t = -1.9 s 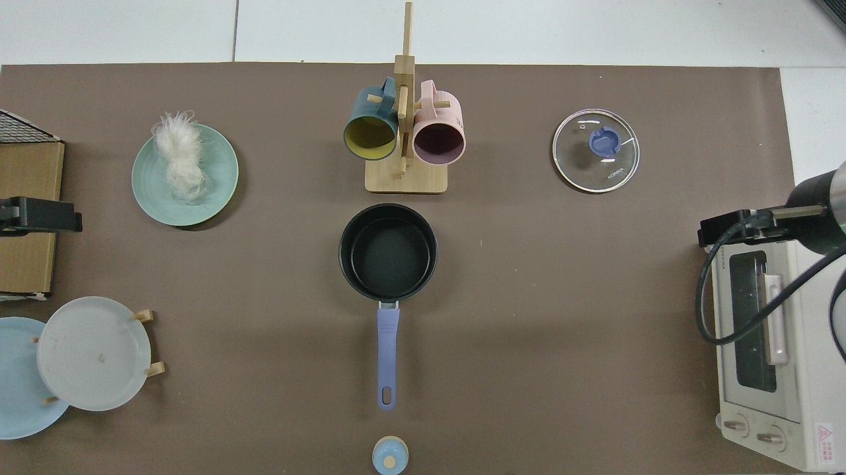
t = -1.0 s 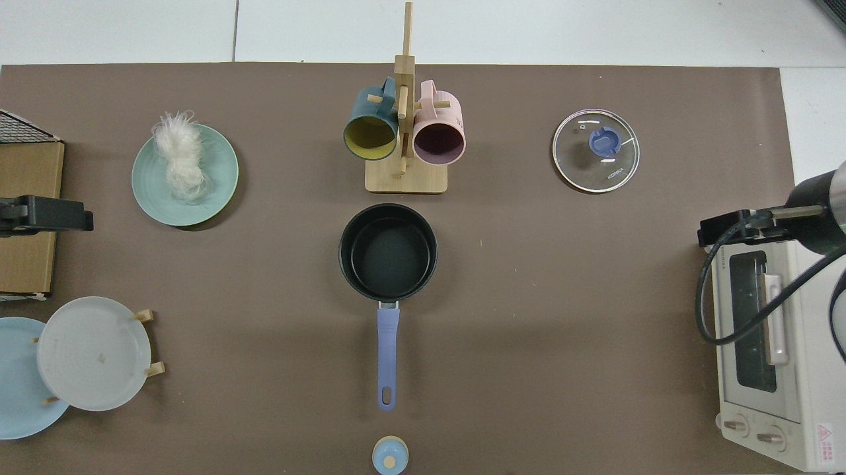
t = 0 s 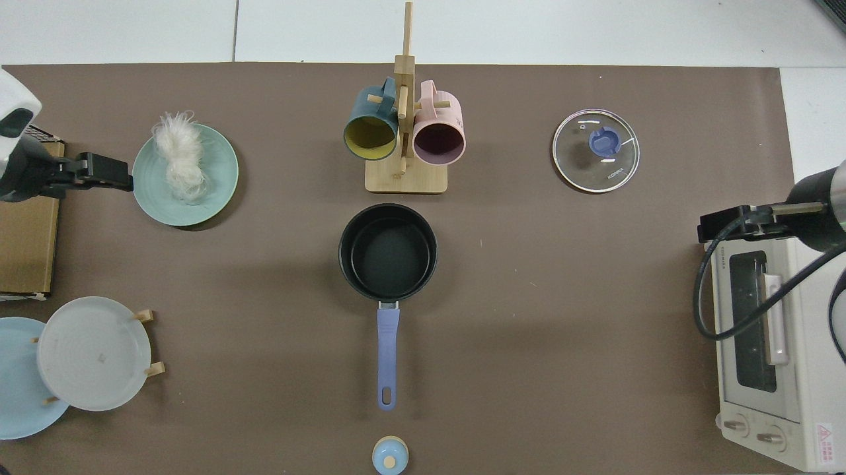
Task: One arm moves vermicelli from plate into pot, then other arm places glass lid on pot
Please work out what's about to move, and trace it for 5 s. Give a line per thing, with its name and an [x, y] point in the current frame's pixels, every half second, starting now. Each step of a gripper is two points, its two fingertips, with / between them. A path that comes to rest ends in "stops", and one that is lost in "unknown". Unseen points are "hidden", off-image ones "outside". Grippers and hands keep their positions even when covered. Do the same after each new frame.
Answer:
white vermicelli bundle: [181, 157] [181, 157] [181, 157] [182, 158] [185, 159] [188, 166] [250, 187] [317, 218] [372, 251] [387, 264] [389, 251]
glass lid with blue knob: [595, 150] [595, 150] [595, 150] [595, 150] [595, 150] [595, 150] [595, 150] [595, 150] [594, 149] [597, 146] [615, 140]
robot's left gripper: [126, 185]/[62, 193] [151, 151]/[96, 158] [184, 138]/[136, 148] [197, 140]/[152, 150] [198, 137]/[173, 143] [204, 136]/[182, 140] [246, 146]/[222, 153] [347, 194]/[324, 202] [383, 218]/[362, 226] [391, 231]/[373, 238] [394, 208]/[349, 226]
robot's right gripper: [778, 234]/[707, 236] [782, 235]/[710, 233] [779, 225]/[707, 223] [712, 159]/[652, 158] [665, 142]/[614, 142] [630, 137]/[584, 137] [628, 135]/[582, 135] [627, 138]/[583, 141] [609, 145]/[588, 146] [611, 142]/[590, 144] [632, 133]/[609, 135]

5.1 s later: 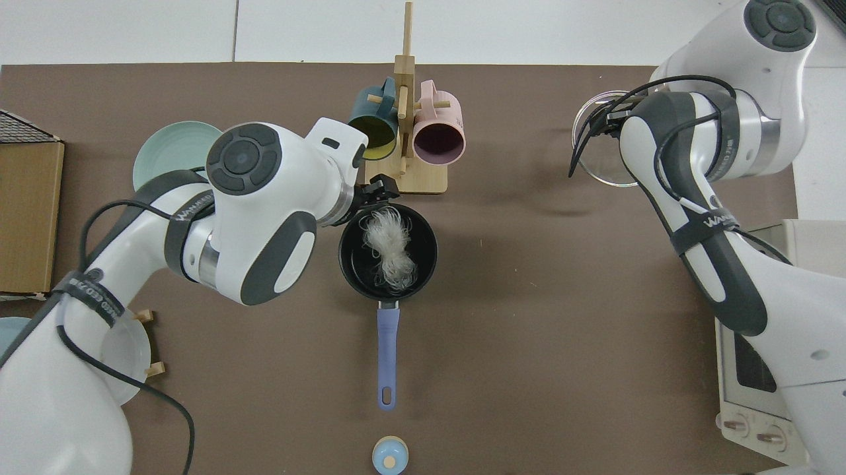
glass lid with blue knob: [619, 139] [601, 170] [509, 207] [433, 236] [408, 244] [395, 248] [389, 251] stops
robot's left gripper: [384, 199]/[336, 218] [282, 176]/[223, 188] [151, 186]/[79, 194] [94, 193]/[21, 201] [105, 196]/[32, 202] [97, 196]/[24, 203] [105, 196]/[32, 202] stops
robot's right gripper: [636, 134]/[613, 136] [643, 162]/[617, 163] [545, 199]/[518, 198] [457, 237]/[431, 234] [425, 243]/[400, 241] [415, 248]/[391, 246] [408, 250]/[385, 247] [403, 254]/[380, 251] [404, 252]/[381, 249] stops

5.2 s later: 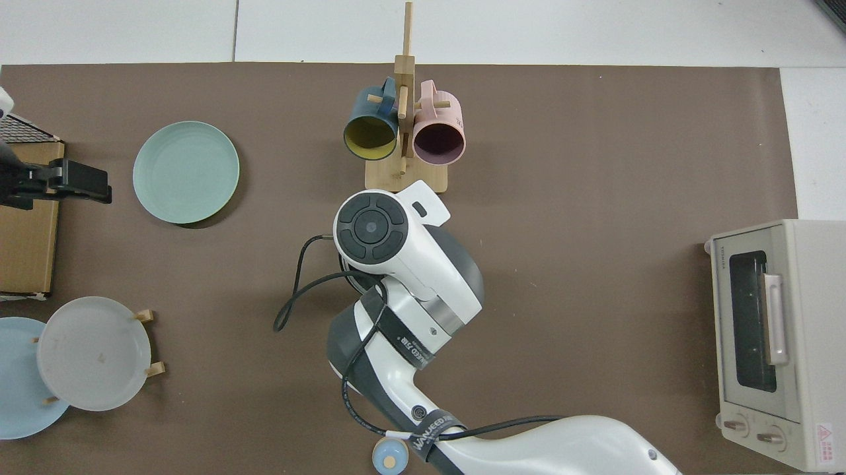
robot's right gripper: [407, 248]/[384, 245] [404, 244]/[381, 241] [401, 245]/[378, 243] [412, 242]/[372, 237] [432, 229]/[379, 221] [520, 206]/[458, 203] [654, 203]/[585, 206] [741, 238]/[669, 239] [789, 252]/[722, 257] [774, 249]/[707, 258] [773, 248]/[707, 255]

